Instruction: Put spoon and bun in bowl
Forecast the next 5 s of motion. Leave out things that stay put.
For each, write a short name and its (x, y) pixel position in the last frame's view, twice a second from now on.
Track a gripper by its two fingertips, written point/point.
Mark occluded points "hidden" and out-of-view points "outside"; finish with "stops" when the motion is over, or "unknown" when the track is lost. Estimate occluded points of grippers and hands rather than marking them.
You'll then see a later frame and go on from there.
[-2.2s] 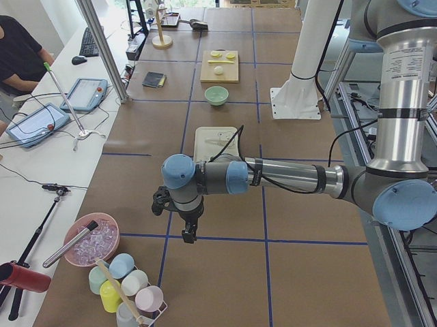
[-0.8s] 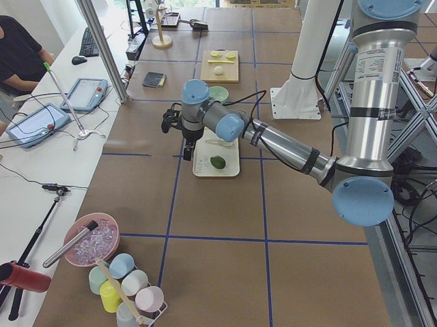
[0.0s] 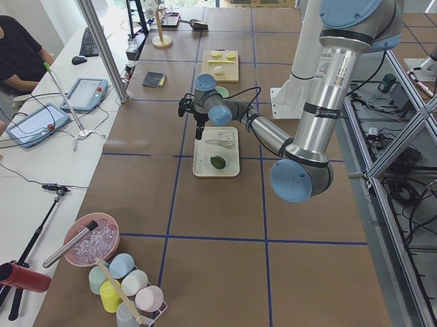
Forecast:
white spoon: (221, 142) (221, 142) (221, 142) (221, 142) (221, 142) (221, 142) (221, 142) (221, 141) (221, 136) (218, 124) (212, 105)
robot's left gripper: (199, 139)/(202, 125) (207, 142)/(210, 129) (209, 146)/(212, 134) (209, 147)/(213, 136) (211, 147)/(214, 136) (212, 146)/(215, 137) (214, 146)/(216, 140) (215, 144)/(216, 141) (216, 137)/(217, 135) (212, 128)/(212, 125) (207, 106)/(207, 104)
robot's right gripper: (207, 0)/outside (205, 2)/outside (203, 3)/outside (199, 9)/(201, 5) (199, 13)/(201, 9) (199, 13)/(201, 9) (199, 13)/(200, 9) (199, 13)/(200, 9) (198, 19)/(200, 14) (206, 45)/(208, 40) (215, 63)/(216, 56)

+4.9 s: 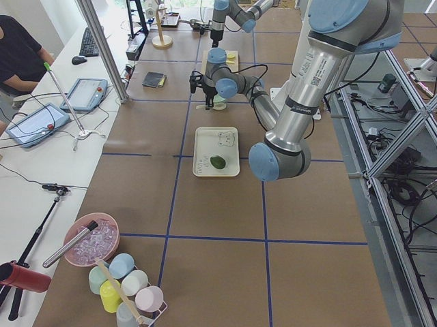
white spoon: (212, 107) (209, 97) (208, 93) (208, 92) (208, 91) (209, 92) (211, 95) stops
robot's left gripper: (208, 110)/(208, 108) (205, 98)/(205, 95) (203, 94)/(203, 91) (204, 94)/(203, 92) (203, 90)/(203, 88) (204, 91)/(203, 88) (209, 96)/(209, 93) (212, 95)/(210, 87) (208, 101)/(207, 87) (196, 103)/(198, 91) (178, 106)/(182, 94)
robot's right gripper: (213, 60)/(215, 53) (219, 70)/(220, 63) (221, 73)/(222, 66) (221, 71)/(221, 69) (217, 66)/(217, 65) (216, 61)/(216, 61) (215, 60)/(215, 60) (215, 60)/(215, 60) (215, 66)/(215, 65) (215, 82)/(215, 82) (215, 90)/(216, 89)

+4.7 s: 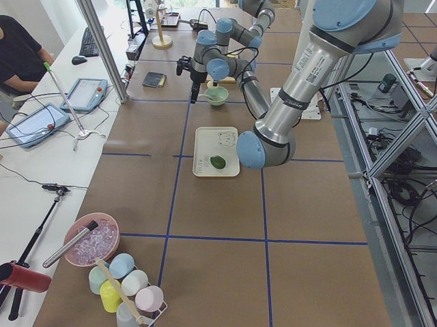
round white bun: (212, 84) (216, 91) (219, 96) hidden hidden hidden (219, 96) stops
robot's left gripper: (188, 104)/(191, 92) (168, 109)/(174, 98) (153, 121)/(162, 109) (152, 147)/(162, 132) (159, 183)/(170, 164) (177, 210)/(186, 188) (187, 222)/(195, 199) (190, 226)/(197, 203) (196, 233)/(202, 209) (197, 236)/(203, 212) (193, 233)/(199, 209)
robot's right gripper: (215, 88)/(215, 87) (216, 91)/(216, 87) (214, 83)/(215, 77) (201, 60)/(203, 52) (197, 32)/(196, 24) (204, 10)/(202, 4) (209, 7)/(207, 2) (210, 8)/(209, 3) (212, 5)/(212, 0) stops

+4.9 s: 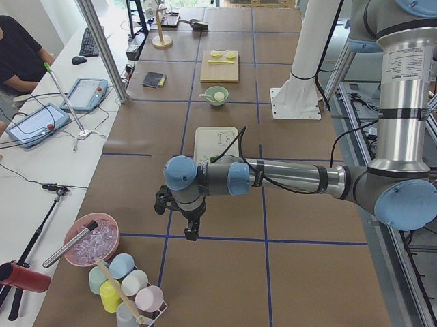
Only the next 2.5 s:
robot's left gripper: (194, 233)/(200, 209) (193, 233)/(199, 209) (193, 233)/(199, 209) (192, 233)/(198, 209) (187, 231)/(193, 207) (186, 230)/(191, 206)

